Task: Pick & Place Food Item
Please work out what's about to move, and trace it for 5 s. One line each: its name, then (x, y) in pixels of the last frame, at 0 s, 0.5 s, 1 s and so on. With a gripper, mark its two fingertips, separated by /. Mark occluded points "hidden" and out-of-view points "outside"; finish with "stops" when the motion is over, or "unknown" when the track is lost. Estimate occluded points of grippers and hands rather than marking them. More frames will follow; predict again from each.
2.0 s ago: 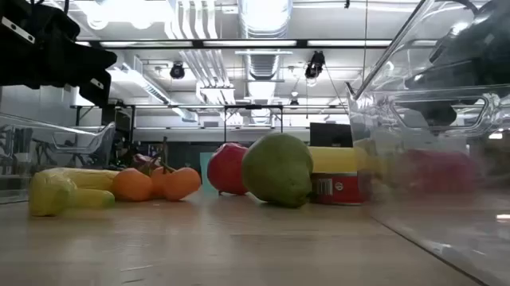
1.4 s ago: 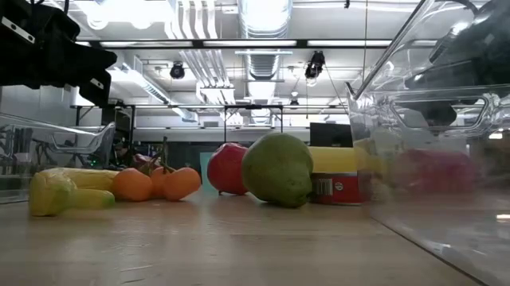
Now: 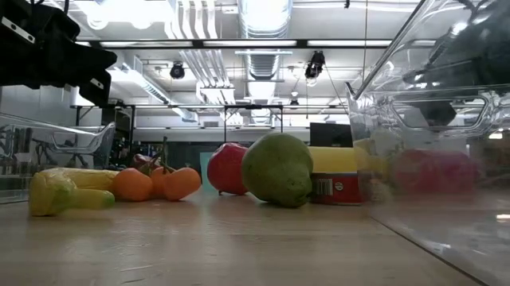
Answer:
robot's right gripper: (402, 81)/(395, 98) (390, 31)/(390, 47) (382, 8)/(388, 18) (382, 19)/(383, 25) (381, 53)/(376, 58) (378, 96)/(368, 99) (377, 115)/(366, 116) (380, 125)/(366, 122) (385, 131)/(364, 127) (378, 161)/(359, 156) (381, 173)/(360, 167)

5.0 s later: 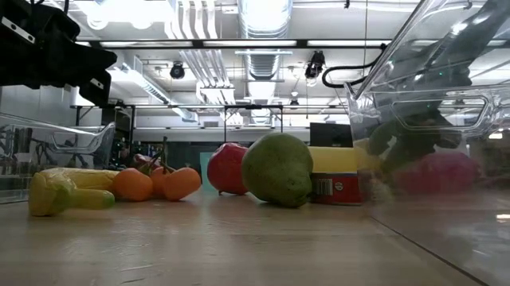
yellow mustard bottle: (338, 164) (338, 164) (336, 163) (332, 154) (327, 129) (331, 114) (340, 126) (331, 123) (324, 114) (323, 104) (325, 101)
robot's right gripper: (381, 173)/(360, 167) (379, 178)/(360, 173) (376, 177)/(360, 172) (370, 160)/(357, 158) (370, 120)/(358, 124) (373, 90)/(366, 99) (375, 87)/(376, 98) (373, 78)/(378, 92) (352, 66)/(368, 81) (332, 59)/(357, 68) (327, 58)/(353, 63)

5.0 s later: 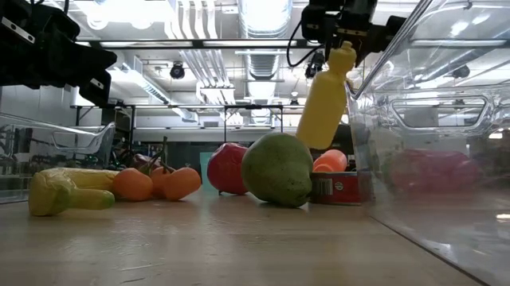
yellow mustard bottle: (325, 101) (328, 99) (333, 113) (334, 118) (329, 118) (330, 129) (334, 134) (337, 136) (334, 130) (309, 109) (286, 112)
robot's right gripper: (327, 58)/(353, 63) (331, 57)/(357, 61) (335, 75)/(360, 70) (323, 77)/(348, 74) (320, 72)/(345, 68) (324, 87)/(349, 82) (325, 90)/(350, 84) (327, 93)/(350, 86) (326, 90)/(348, 81) (301, 67)/(317, 61) (278, 77)/(291, 72)

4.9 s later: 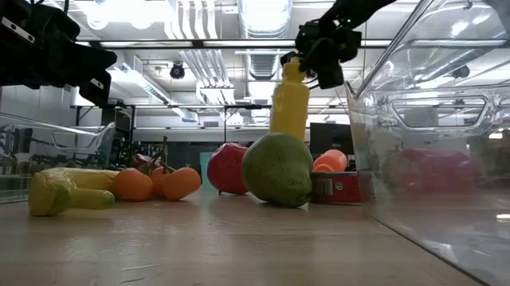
yellow mustard bottle: (289, 110) (275, 120) (261, 130) (261, 146) stops
robot's right gripper: (283, 75)/(298, 68) (259, 90)/(268, 88) (254, 100)/(261, 96) (255, 116)/(262, 113) (254, 117)/(261, 115) (255, 118)/(262, 115) (255, 120)/(264, 114) (254, 120)/(265, 114) (247, 106)/(257, 102) (251, 37)/(266, 52) (281, 7)/(295, 37)

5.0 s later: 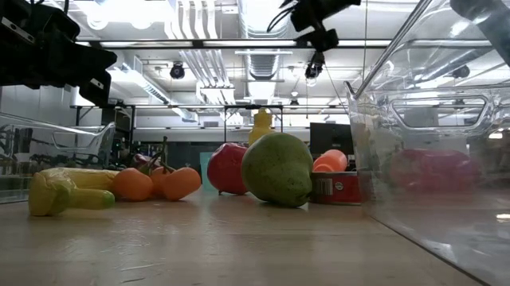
robot's right gripper: (281, 7)/(295, 37) (290, 38)/(303, 64) (280, 58)/(295, 80) (305, 78)/(319, 86) (294, 92)/(321, 99) (307, 127)/(339, 131) (307, 147)/(337, 155) (311, 155)/(341, 164) (309, 155)/(339, 164) (311, 151)/(342, 159) (308, 159)/(340, 167)

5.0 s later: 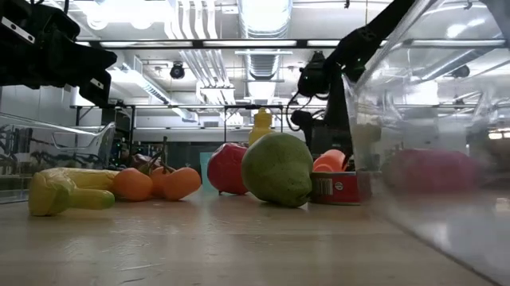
robot's right gripper: (308, 159)/(340, 167) (309, 150)/(343, 156) (306, 159)/(341, 164) (310, 160)/(344, 167) (311, 168)/(342, 181) (305, 174)/(336, 182) (307, 176)/(338, 182) (307, 176)/(339, 181) (306, 176)/(338, 181) (308, 177)/(340, 183) (315, 178)/(332, 181)

